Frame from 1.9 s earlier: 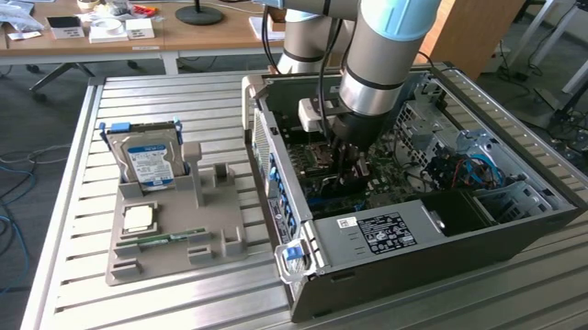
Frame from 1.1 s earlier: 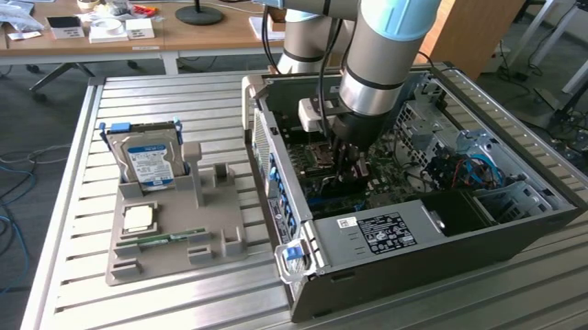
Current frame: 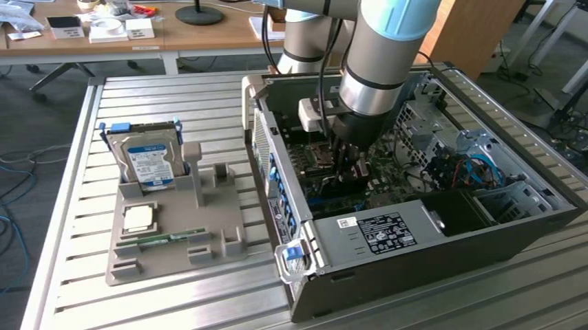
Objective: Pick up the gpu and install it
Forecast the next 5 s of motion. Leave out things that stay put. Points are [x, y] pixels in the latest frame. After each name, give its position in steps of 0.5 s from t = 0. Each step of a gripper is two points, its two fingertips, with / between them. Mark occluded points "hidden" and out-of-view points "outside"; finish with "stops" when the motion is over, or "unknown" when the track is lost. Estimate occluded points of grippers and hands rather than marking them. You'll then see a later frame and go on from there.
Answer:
black two-finger gripper: [342, 181]/[340, 176] [342, 181]/[340, 176] [341, 182]/[339, 177] [340, 183]/[338, 177] [339, 183]/[337, 178] [340, 182]/[337, 175] [341, 181]/[337, 170] [342, 179]/[337, 166] [343, 178]/[337, 162] [344, 174]/[338, 156] [345, 167]/[339, 150]

